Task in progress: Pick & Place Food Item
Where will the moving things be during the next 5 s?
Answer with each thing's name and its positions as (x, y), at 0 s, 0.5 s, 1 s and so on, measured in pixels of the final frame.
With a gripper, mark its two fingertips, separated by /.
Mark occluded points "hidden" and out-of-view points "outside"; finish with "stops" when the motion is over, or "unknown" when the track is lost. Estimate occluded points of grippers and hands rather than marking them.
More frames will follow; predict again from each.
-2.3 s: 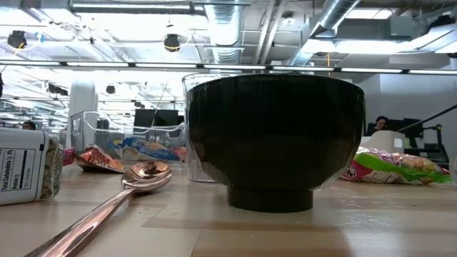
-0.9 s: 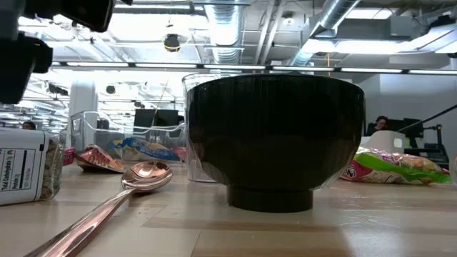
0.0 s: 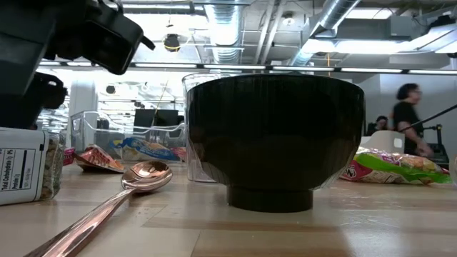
spice jar with white label: (23, 167) (20, 166) (24, 160) (45, 100) (77, 4) hidden hidden hidden hidden hidden hidden
robot's left gripper: (9, 144)/(2, 89) outside (13, 169)/(16, 144) (44, 139)/(43, 111) outside outside outside outside outside outside outside

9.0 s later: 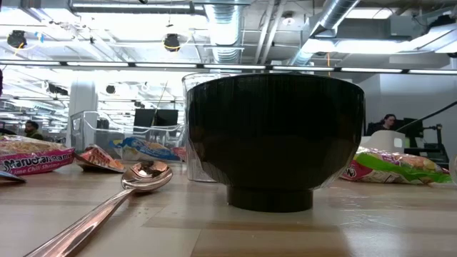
spice jar with white label: hidden hidden hidden hidden hidden (264, 1) (273, 11) (277, 57) hidden hidden hidden
robot's right gripper: outside outside outside outside outside outside outside (273, 29)/(268, 44) (268, 64)/(264, 75) (262, 95)/(260, 102) (262, 103)/(260, 110)

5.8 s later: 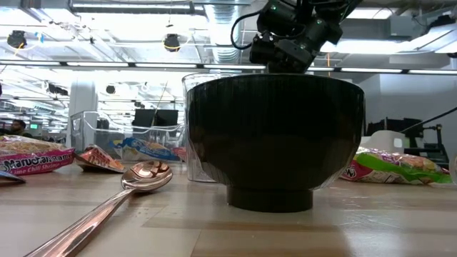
robot's right gripper: (259, 108)/(257, 114) (258, 112)/(256, 118) (257, 111)/(256, 119) (250, 82)/(248, 93) (274, 21)/(265, 42) outside (373, 20)/(353, 50) outside outside outside outside

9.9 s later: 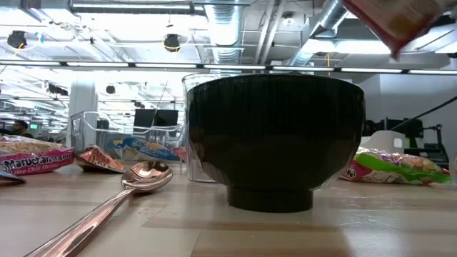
red snack packet: (393, 9) hidden (204, 2) hidden hidden (215, 3) (215, 3) (215, 3) (215, 4) (214, 4) (211, 7)
robot's left gripper: outside outside outside outside/(134, 1) outside outside outside outside outside outside outside

